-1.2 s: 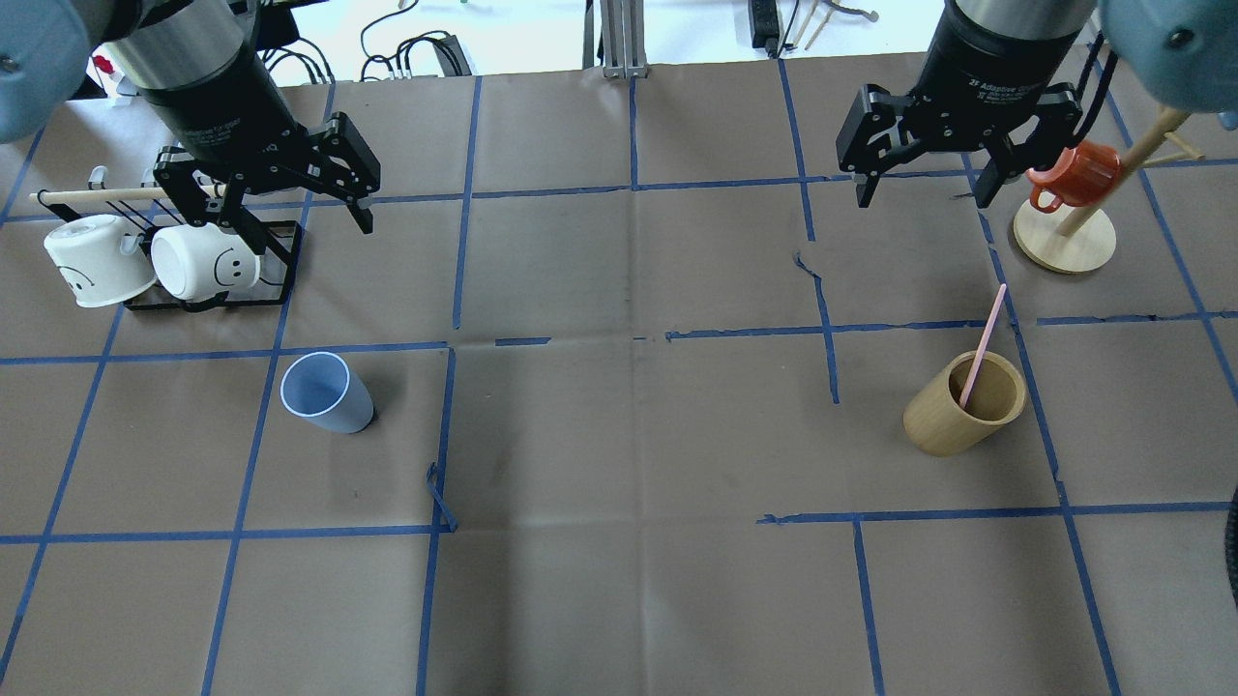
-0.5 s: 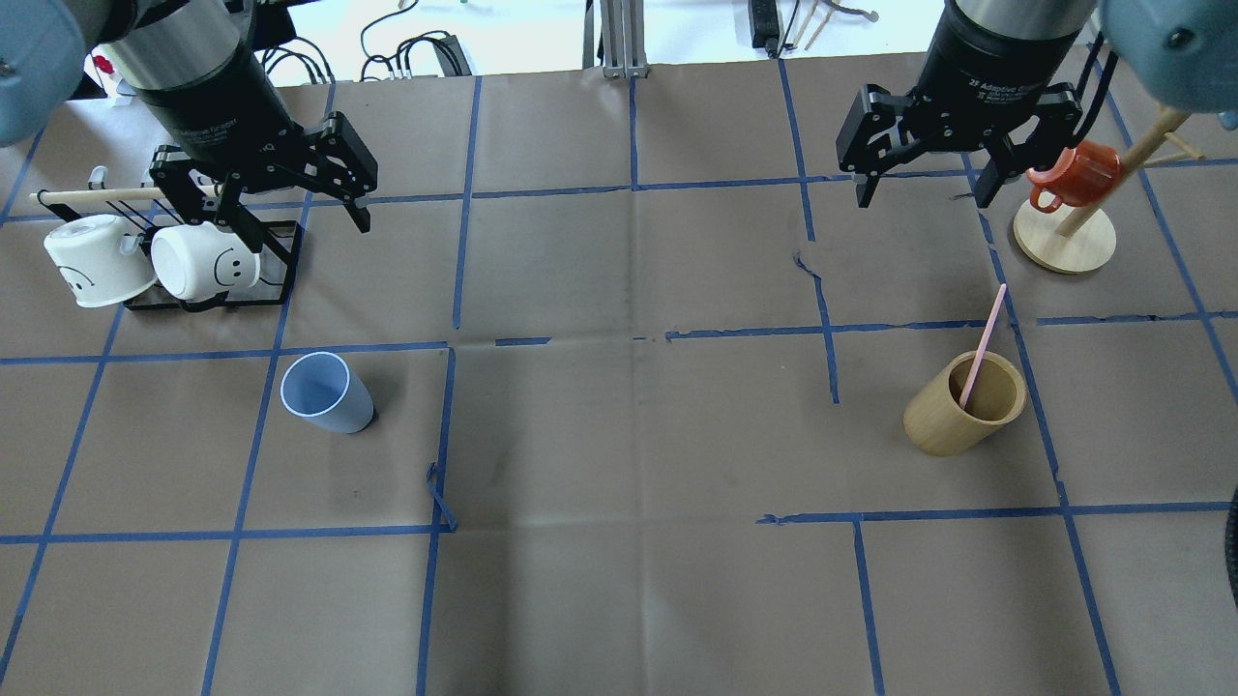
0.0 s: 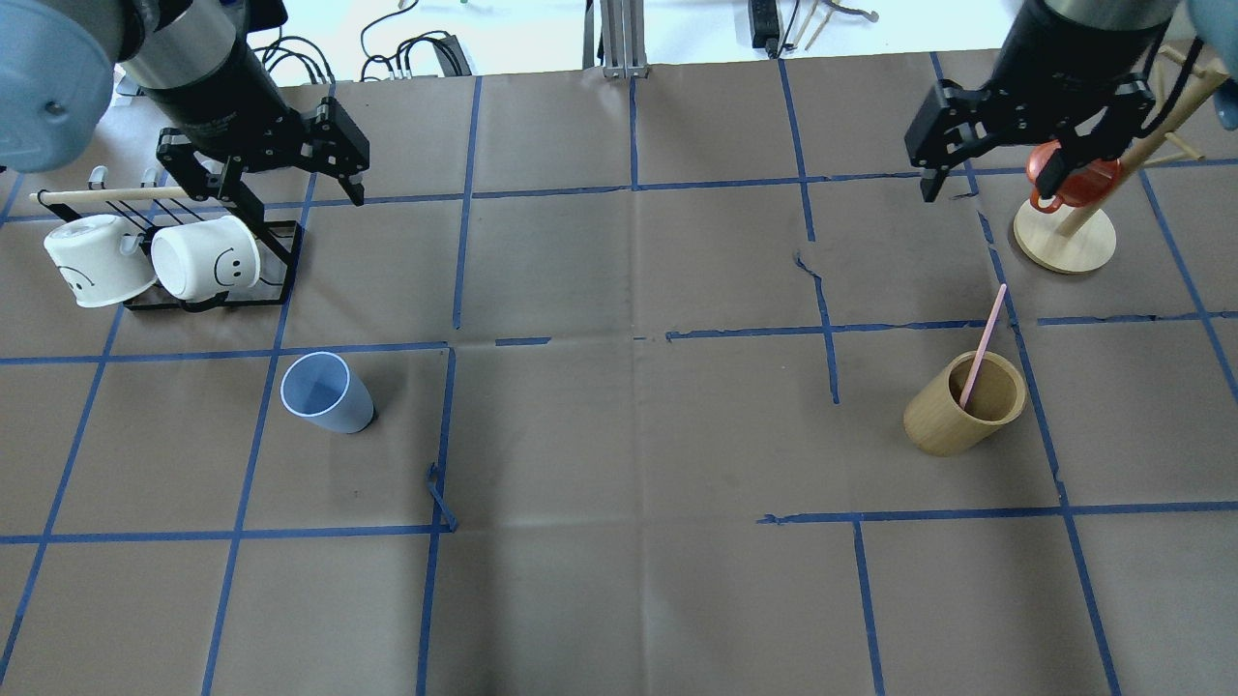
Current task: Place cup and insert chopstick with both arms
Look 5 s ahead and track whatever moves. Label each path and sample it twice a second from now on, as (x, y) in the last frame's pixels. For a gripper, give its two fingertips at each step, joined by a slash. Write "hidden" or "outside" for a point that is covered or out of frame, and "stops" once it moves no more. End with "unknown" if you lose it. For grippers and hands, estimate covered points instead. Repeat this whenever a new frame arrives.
light blue cup: (327, 392) (327, 392) (327, 392) (332, 386) (400, 343) (508, 304) (600, 298) (631, 309) stops
pink chopstick: (979, 358) (979, 358) (979, 358) (979, 358) (979, 358) (980, 360) (984, 358) (1006, 318) (1014, 269) (888, 210) (762, 151)
robot's left gripper: (269, 218)/(360, 201) (274, 316)/(354, 296) (321, 379)/(387, 362) (360, 376)/(369, 374) (407, 332)/(411, 331) (563, 278)/(568, 277) (644, 298)/(649, 297) (627, 287)/(661, 281) (499, 235)/(582, 223) (347, 235)/(440, 224) (294, 245)/(393, 236)
robot's right gripper: (926, 193)/(1033, 192) (993, 219)/(1095, 217) (970, 264)/(1061, 259) (952, 297)/(1040, 292) (954, 304)/(1033, 299) (974, 304)/(1010, 302) (994, 290)/(1001, 290) (1027, 226)/(1034, 226) (1044, 161)/(1053, 161) (963, 92)/(972, 92) (772, 52)/(780, 53)

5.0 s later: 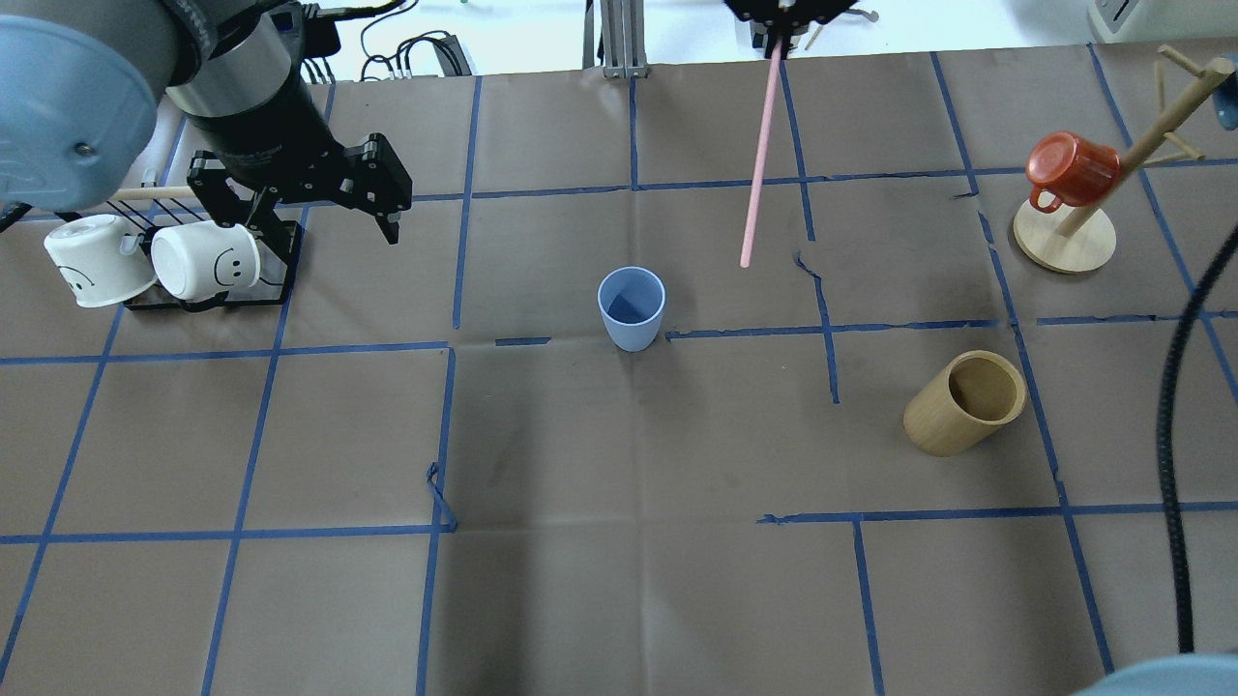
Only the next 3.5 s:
pink chopstick: (762, 151) (701, 180) (641, 209) (638, 233) (640, 258) stops
robot's right gripper: (772, 52)/(780, 53) (651, 91)/(658, 92) (647, 135)/(653, 135) (648, 173)/(654, 174) (644, 186)/(662, 189) (660, 136)/(743, 139) (834, 146)/(938, 141) (860, 192)/(965, 194)

